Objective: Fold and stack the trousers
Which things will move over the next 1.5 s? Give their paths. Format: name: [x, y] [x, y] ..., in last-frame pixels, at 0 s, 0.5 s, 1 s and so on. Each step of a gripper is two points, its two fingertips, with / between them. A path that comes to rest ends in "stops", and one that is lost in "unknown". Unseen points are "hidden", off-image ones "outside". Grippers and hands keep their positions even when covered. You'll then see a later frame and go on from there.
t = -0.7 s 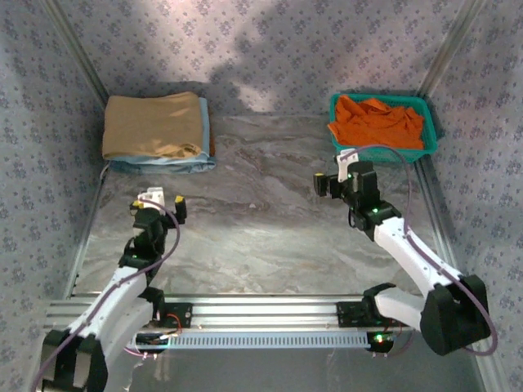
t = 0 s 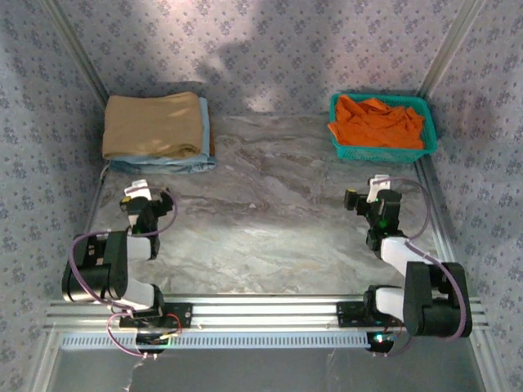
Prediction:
robot's left gripper: [133, 198]/[161, 189] [146, 188]/[174, 185] stops

